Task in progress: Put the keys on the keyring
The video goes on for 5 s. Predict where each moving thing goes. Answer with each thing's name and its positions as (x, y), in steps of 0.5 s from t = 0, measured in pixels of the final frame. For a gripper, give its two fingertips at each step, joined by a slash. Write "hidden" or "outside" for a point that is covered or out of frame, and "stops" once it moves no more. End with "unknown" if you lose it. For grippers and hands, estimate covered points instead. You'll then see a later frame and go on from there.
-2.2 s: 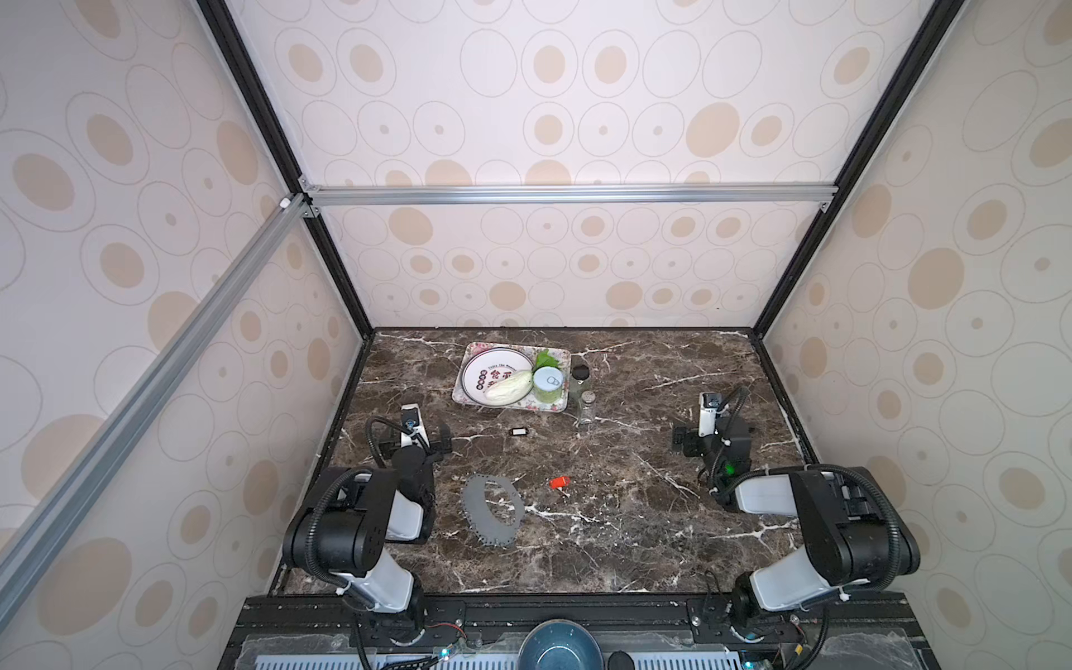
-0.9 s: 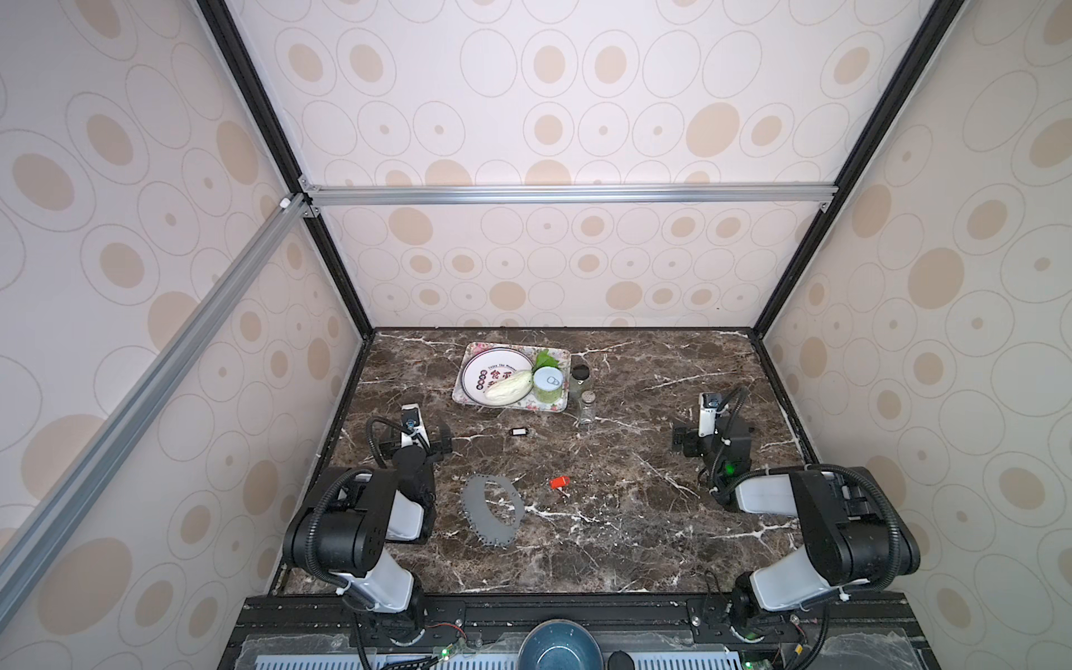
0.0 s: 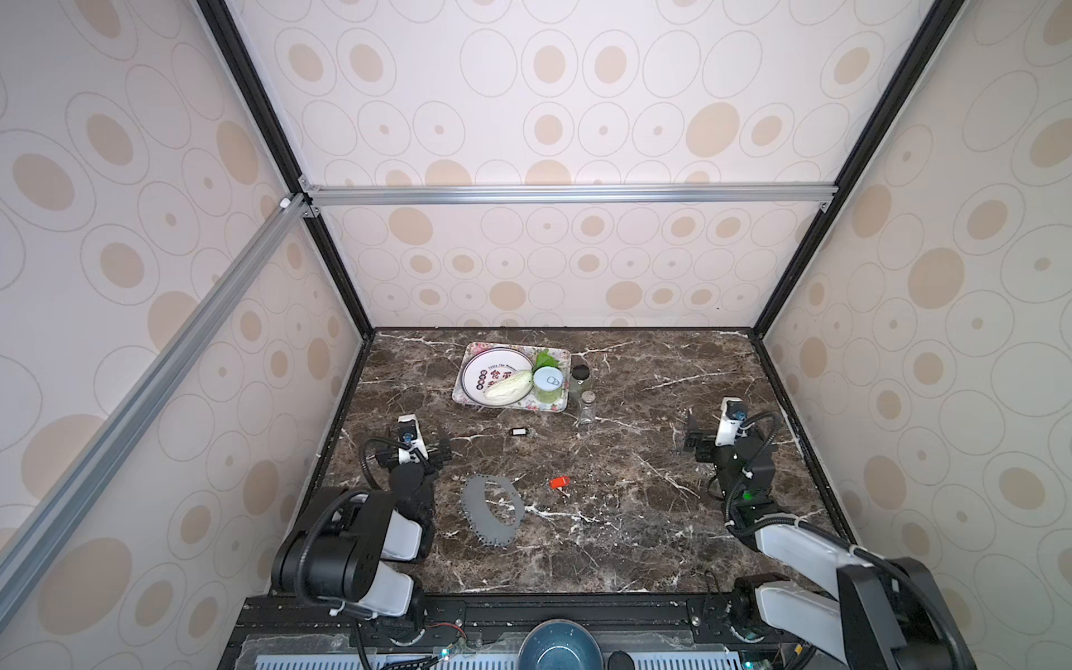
robot's left gripper: (393, 429)/(437, 421) (392, 399)/(435, 387) (401, 434)/(444, 425) (407, 432)/(448, 423) (410, 420)/(451, 410) (409, 418)/(450, 409) (404, 426)/(445, 416) (399, 434)/(440, 423) stops
robot's right gripper: (690, 416)/(733, 417) (738, 430)/(778, 457) (716, 439)/(753, 460) (666, 425)/(708, 431) (614, 423)/(657, 412) (605, 428)/(646, 412) (578, 478)/(610, 449) (546, 514)/(570, 484) (513, 527)/(530, 503) (505, 540)/(518, 522) (504, 548)/(517, 529)

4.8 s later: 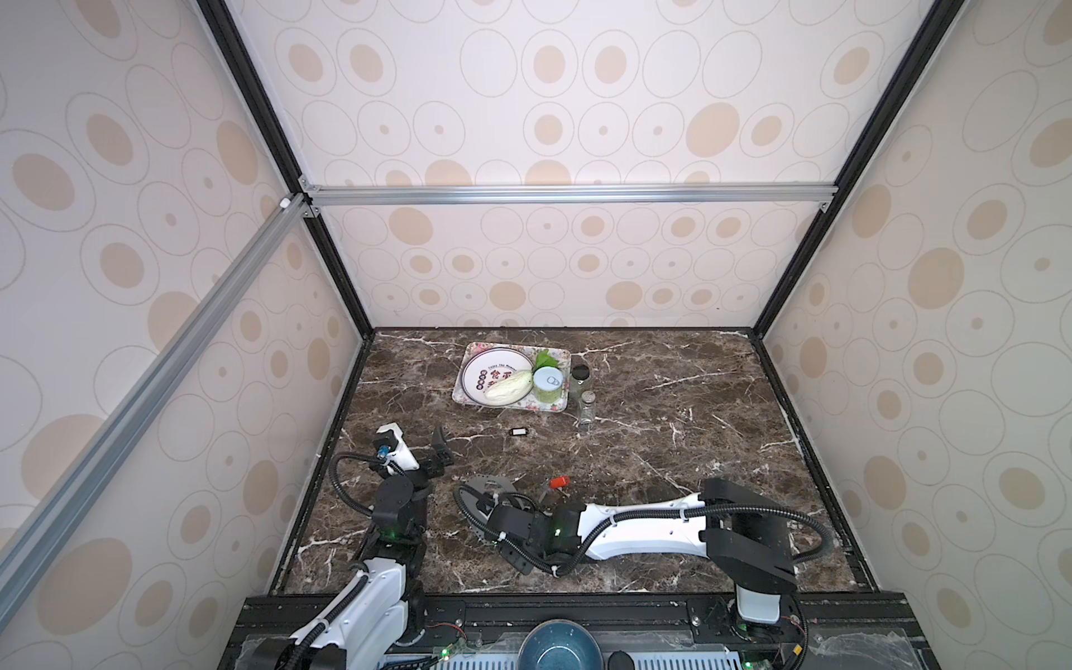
grey metal plate with keyrings: (492, 508) (492, 508) (492, 508) (491, 506) (520, 508) (552, 509) (568, 502) (566, 491) (576, 464) (567, 464) (558, 478)
robot's left gripper: (396, 434)/(437, 422) (395, 434)/(437, 422) (395, 434)/(437, 422) (394, 435)/(435, 422) (394, 433)/(436, 423) (410, 423)/(447, 418) (451, 417)/(481, 428) (457, 416)/(491, 430) (454, 414)/(489, 428) (488, 426)/(508, 447) (527, 448)/(539, 472)
robot's right gripper: (506, 546)/(519, 528) (504, 551)/(516, 532) (502, 551)/(512, 535) (508, 542)/(509, 542) (518, 519)/(518, 519) (535, 503)/(535, 503) (552, 494)/(552, 494) (552, 485)/(552, 485) (568, 452)/(568, 452) (568, 455)/(568, 455) (566, 472)/(566, 472)

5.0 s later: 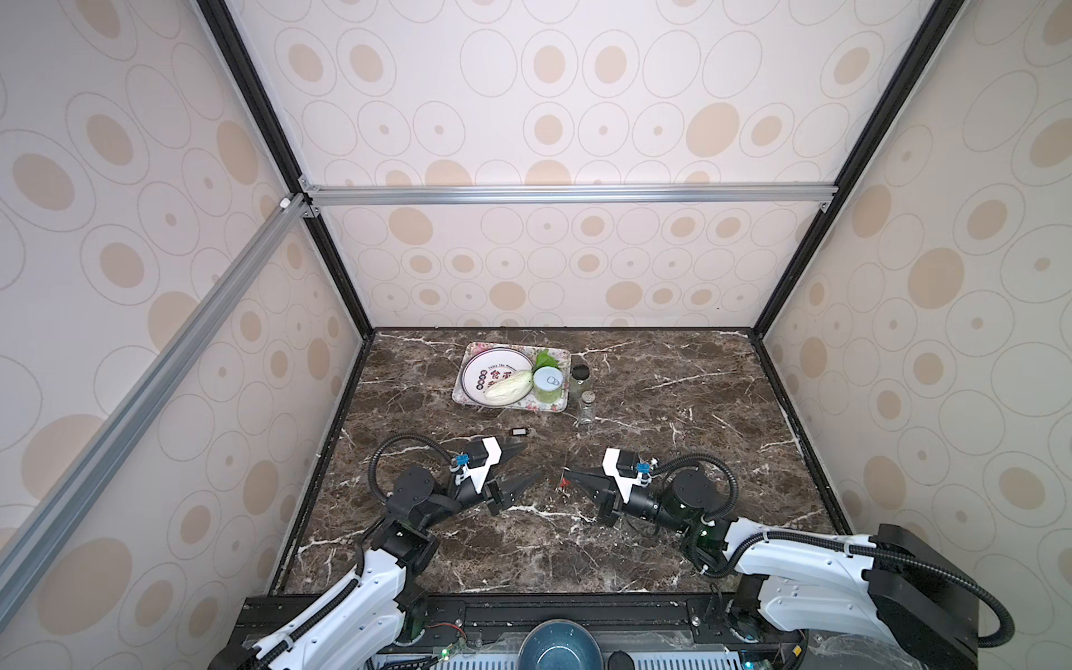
robot's left gripper: (529, 449)/(540, 473) (546, 468)/(550, 486) (553, 481)/(554, 489) (554, 487)/(554, 487) (555, 481)/(555, 481) (561, 476)/(561, 476) (571, 479)/(571, 479) (576, 484)/(576, 484) (578, 486)/(578, 486) (569, 466)/(575, 485) (554, 459)/(561, 474)
robot's right gripper: (565, 473)/(565, 473) (559, 484)/(559, 484) (559, 490)/(559, 490) (558, 487)/(558, 487) (563, 489)/(570, 464) (591, 477)/(601, 456) (590, 482)/(595, 468) (586, 486)/(587, 477) (583, 487)/(584, 481) (582, 480)/(582, 480) (585, 469)/(585, 469)

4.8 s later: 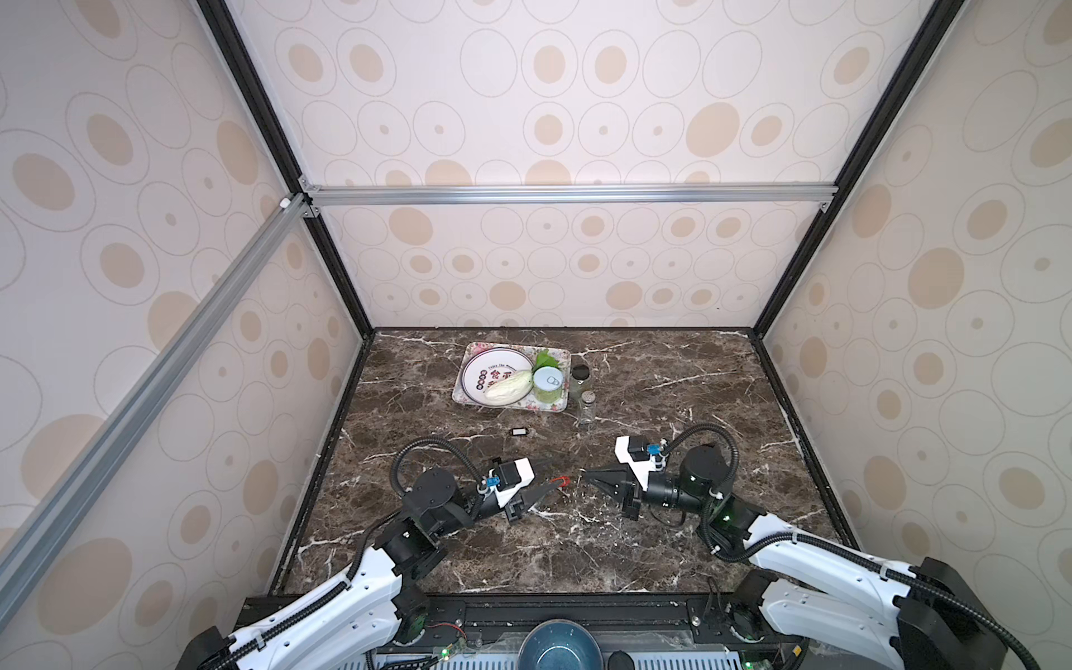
robot's left gripper: (556, 464)/(562, 481) (551, 457)/(558, 475) (557, 467)/(562, 485) (565, 474)/(568, 488) (566, 476)/(568, 487) (565, 479)/(567, 487) (566, 481)/(566, 481) (566, 479)/(566, 479) (566, 482)/(566, 482) (572, 491)/(572, 491) (574, 495)/(574, 495)

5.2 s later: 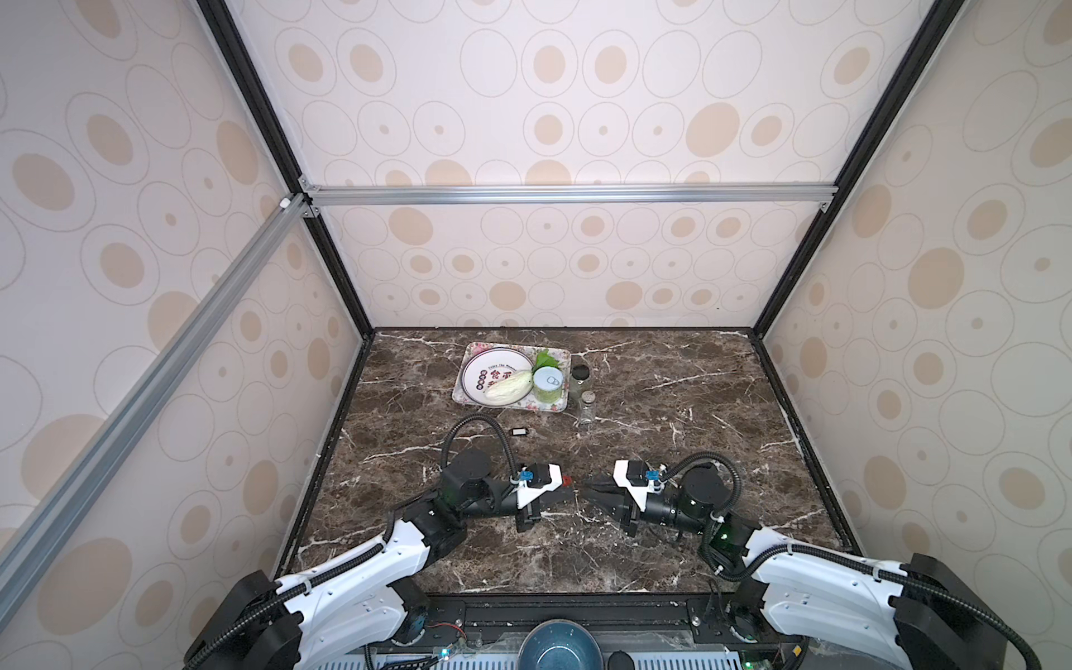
grey metal plate with keyrings: (563, 494) (565, 494) (562, 494) (560, 494) (559, 494) (557, 487) (549, 471) (535, 440) (551, 390) (549, 395) (543, 412)
robot's left gripper: (574, 496)/(575, 496) (576, 494)/(576, 494) (575, 488)/(576, 496) (575, 487)/(576, 498) (576, 494)/(576, 494) (574, 486)/(574, 486) (564, 467)/(564, 467) (538, 421)/(538, 421) (555, 368)/(555, 368) (560, 374)/(560, 374) (556, 380)/(556, 381)
robot's right gripper: (581, 493)/(583, 485) (580, 494)/(580, 494) (579, 493)/(579, 493) (580, 496)/(580, 496) (579, 496)/(579, 496) (581, 487)/(585, 473) (582, 470)/(589, 458) (619, 436)/(628, 434) (625, 415)/(634, 415) (614, 427)/(621, 425) (607, 446)/(613, 445)

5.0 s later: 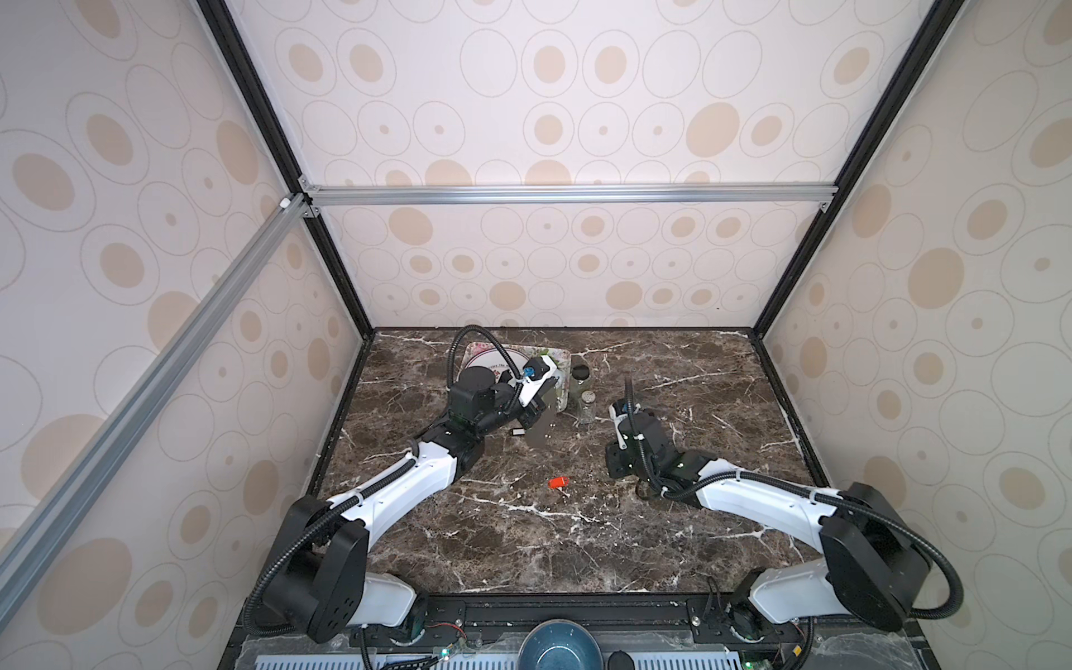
robot's left gripper: (556, 380)/(556, 381) (551, 371)/(551, 371) (540, 365)/(540, 365) (538, 365)/(538, 365) stops
robot's right gripper: (607, 446)/(613, 445) (585, 453)/(591, 451) (569, 463)/(575, 460) (555, 474)/(561, 470) (574, 453)/(575, 453) (572, 472)/(574, 471) (565, 479)/(568, 477) (554, 498)/(557, 497) (551, 503)/(559, 499) (571, 480)/(578, 477) (555, 487)/(561, 485)

